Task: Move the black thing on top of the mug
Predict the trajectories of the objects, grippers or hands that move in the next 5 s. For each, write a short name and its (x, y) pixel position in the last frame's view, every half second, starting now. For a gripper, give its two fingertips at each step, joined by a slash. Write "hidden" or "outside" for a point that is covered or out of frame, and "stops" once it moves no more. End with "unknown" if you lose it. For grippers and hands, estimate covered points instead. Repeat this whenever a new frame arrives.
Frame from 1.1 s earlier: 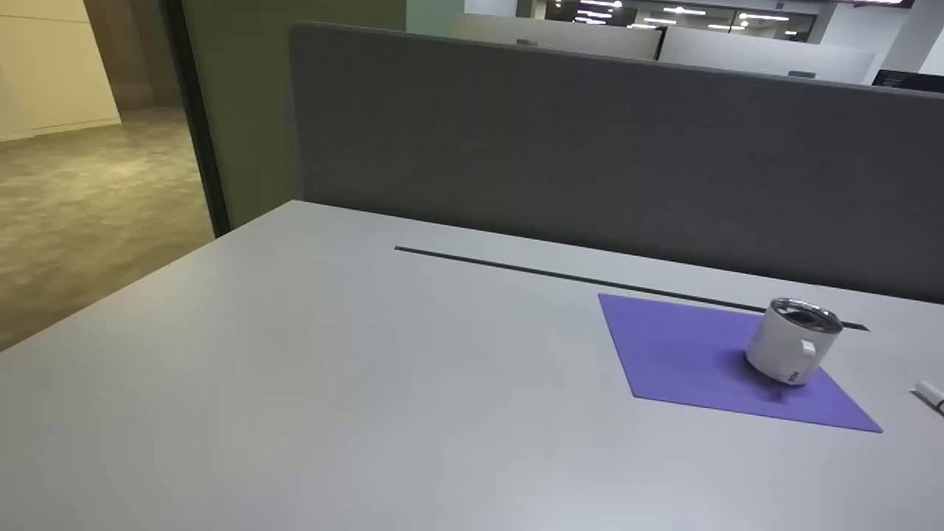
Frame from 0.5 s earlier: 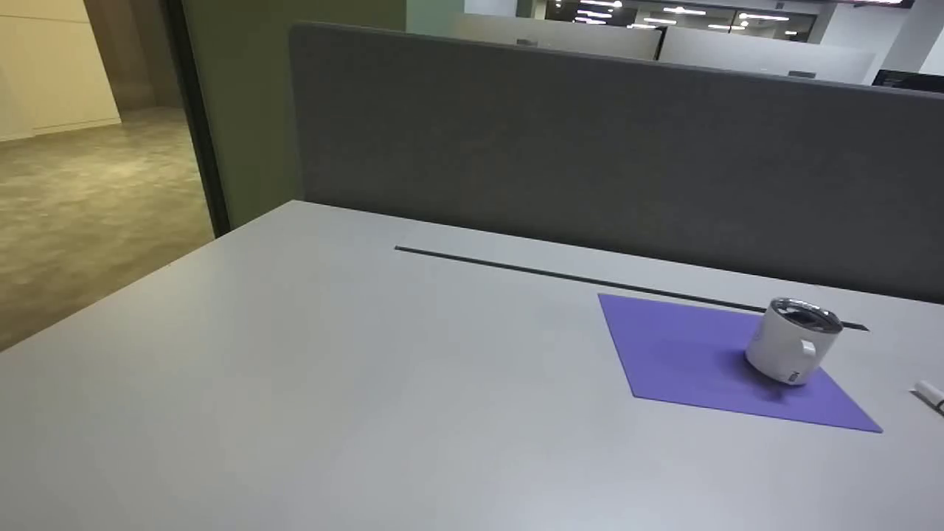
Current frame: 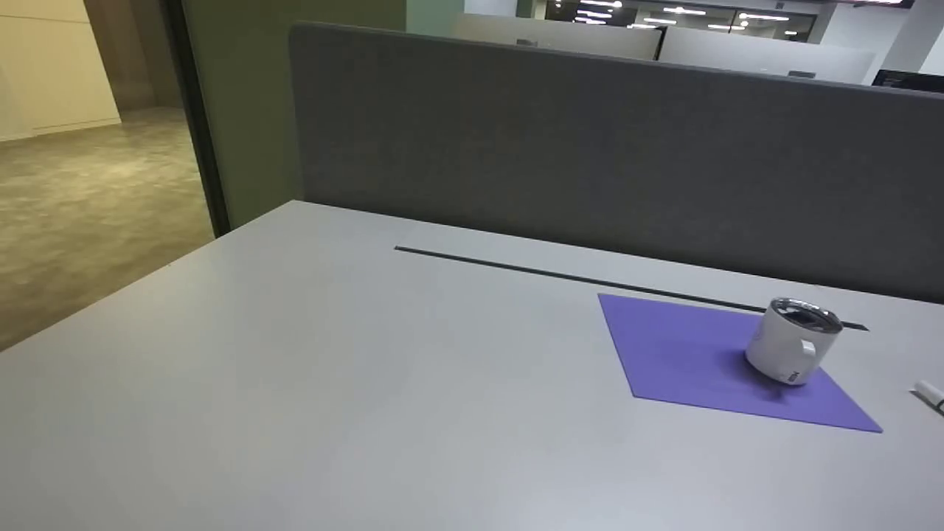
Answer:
black robot gripper: outside (912, 164)/(943, 165) (898, 167)/(922, 165) (880, 171)/(895, 164) (854, 195)/(880, 185) (836, 231)/(865, 224) (845, 261)/(854, 261) (847, 273)/(854, 273) (834, 282)/(841, 282) (818, 304)/(826, 304) (807, 316)/(814, 316)

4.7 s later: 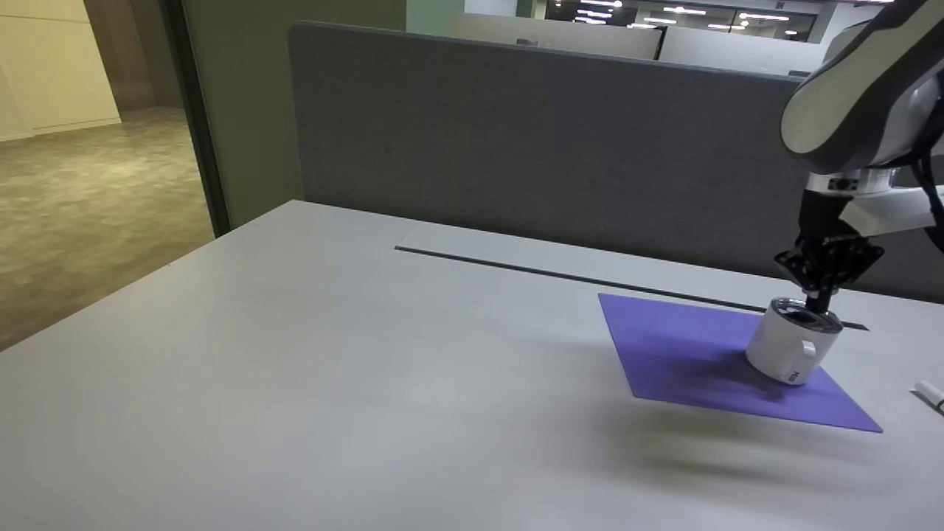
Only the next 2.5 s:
black robot gripper: (813, 313)/(820, 313) (804, 318)/(811, 318) (802, 316)/(809, 317) (801, 313)/(808, 314) (812, 278)/(838, 280) (823, 243)/(867, 246)

